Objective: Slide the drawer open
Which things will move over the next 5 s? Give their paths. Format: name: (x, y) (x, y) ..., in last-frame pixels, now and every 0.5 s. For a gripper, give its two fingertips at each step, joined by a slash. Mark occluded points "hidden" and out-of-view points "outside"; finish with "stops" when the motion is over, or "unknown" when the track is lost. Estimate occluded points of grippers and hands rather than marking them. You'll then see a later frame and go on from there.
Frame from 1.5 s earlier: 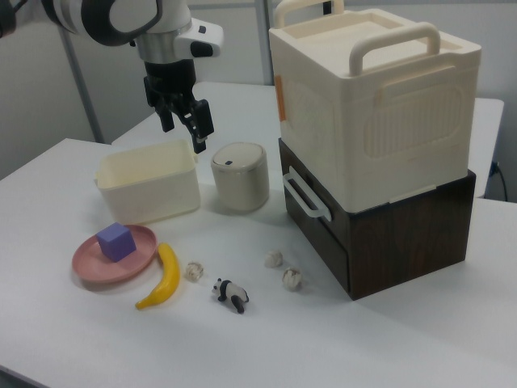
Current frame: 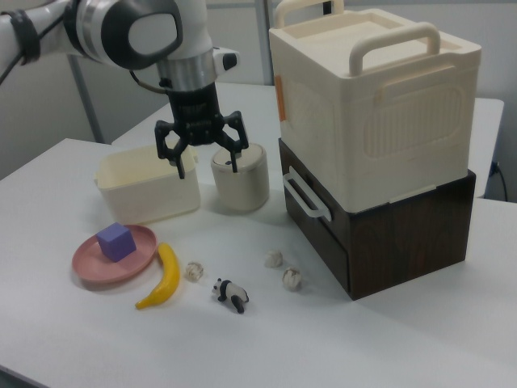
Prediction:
wooden drawer with white handle: (349, 186) (349, 186) (349, 186) (349, 186) (349, 186) (348, 186) (340, 189) (316, 199) (296, 207) stops
black two-finger gripper: (182, 178)/(235, 171) (217, 194)/(264, 180) (239, 203)/(283, 184) (256, 208)/(297, 187) (270, 213)/(310, 190) (266, 216)/(305, 194) (254, 219)/(293, 199) (225, 219)/(266, 206) (199, 213)/(239, 206) (185, 172)/(218, 182) (176, 148)/(205, 166)

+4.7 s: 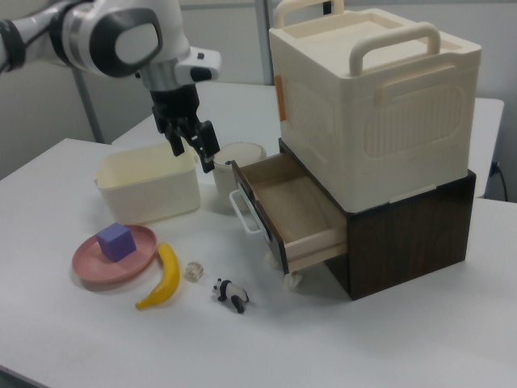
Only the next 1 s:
black two-finger gripper: (179, 154)/(208, 171) (174, 144)/(202, 163) (170, 133)/(195, 154)

